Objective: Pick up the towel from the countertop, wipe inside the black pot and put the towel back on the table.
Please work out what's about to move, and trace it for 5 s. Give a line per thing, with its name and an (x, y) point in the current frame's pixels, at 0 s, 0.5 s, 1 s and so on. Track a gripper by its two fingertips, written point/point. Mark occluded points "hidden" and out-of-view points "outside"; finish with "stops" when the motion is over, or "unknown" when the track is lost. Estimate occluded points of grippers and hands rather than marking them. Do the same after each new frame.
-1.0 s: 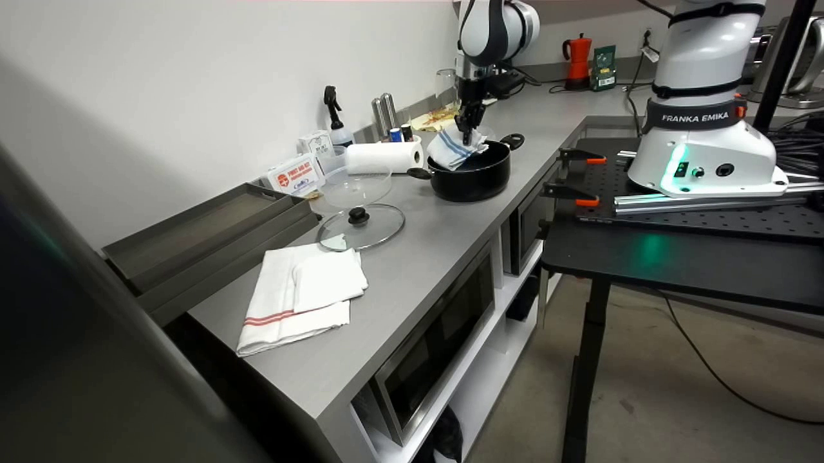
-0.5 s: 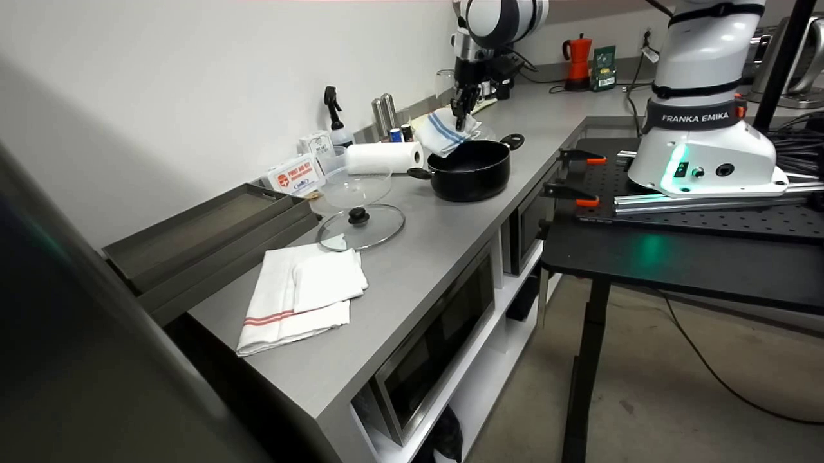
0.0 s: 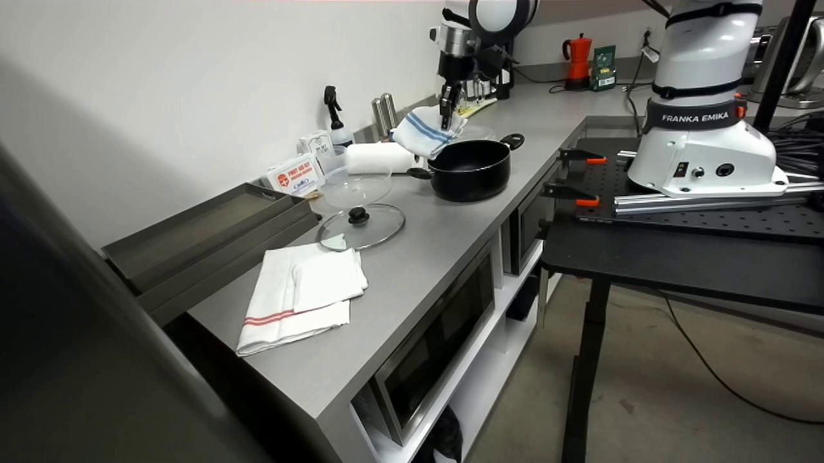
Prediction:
white towel with blue stripes: (425, 132) (420, 148) (420, 174) (421, 203) (423, 232) (420, 243) stops
gripper: (444, 128)/(443, 130) (438, 140)/(437, 142) (438, 163)/(438, 166) (435, 193)/(435, 196) (440, 224)/(440, 227) (439, 241)/(439, 244) (433, 237)/(432, 247) (428, 230)/(427, 251) (427, 224)/(425, 247) (430, 193)/(426, 214) (444, 166)/(437, 185)

